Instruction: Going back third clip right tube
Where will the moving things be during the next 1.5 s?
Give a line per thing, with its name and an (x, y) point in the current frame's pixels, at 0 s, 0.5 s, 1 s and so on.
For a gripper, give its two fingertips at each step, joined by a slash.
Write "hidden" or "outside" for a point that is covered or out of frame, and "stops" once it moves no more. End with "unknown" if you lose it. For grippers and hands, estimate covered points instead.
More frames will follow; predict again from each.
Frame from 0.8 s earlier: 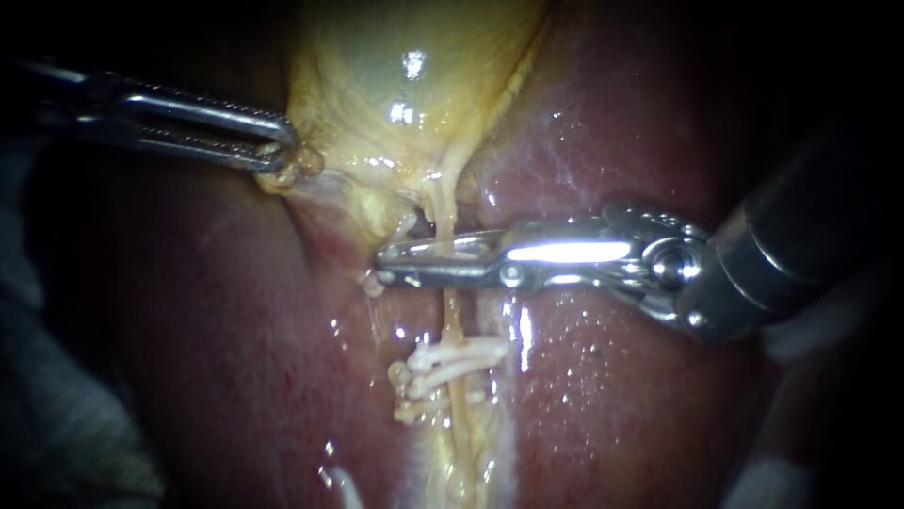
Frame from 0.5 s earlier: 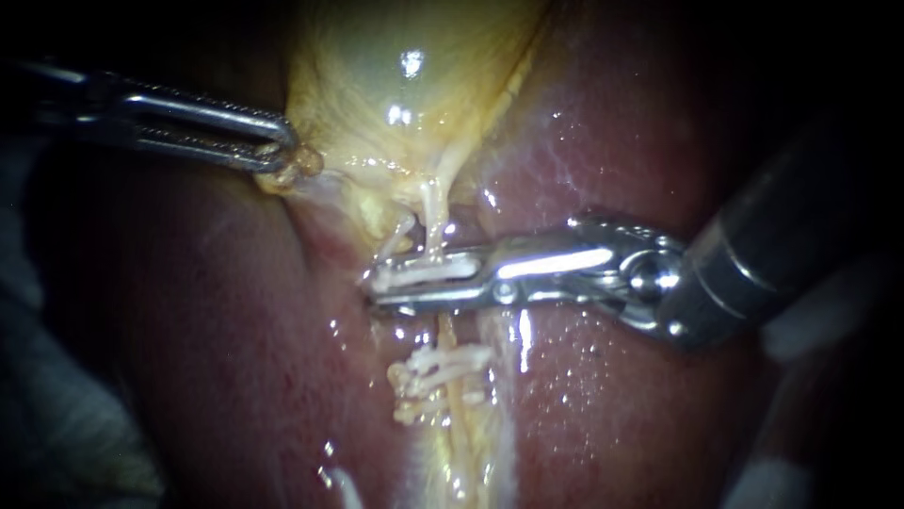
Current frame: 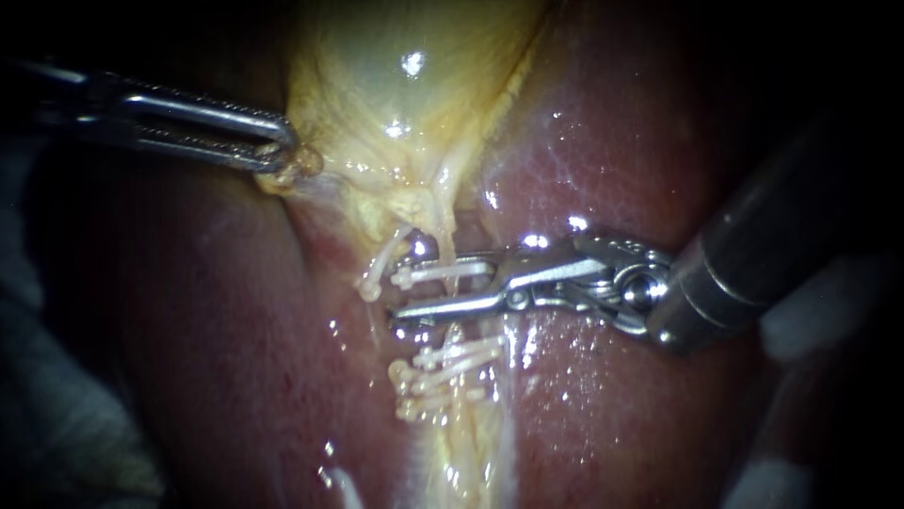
right gripper: (404, 266)/(390, 320) (398, 260)/(387, 298) (451, 249)/(445, 309) (504, 237)/(503, 319)

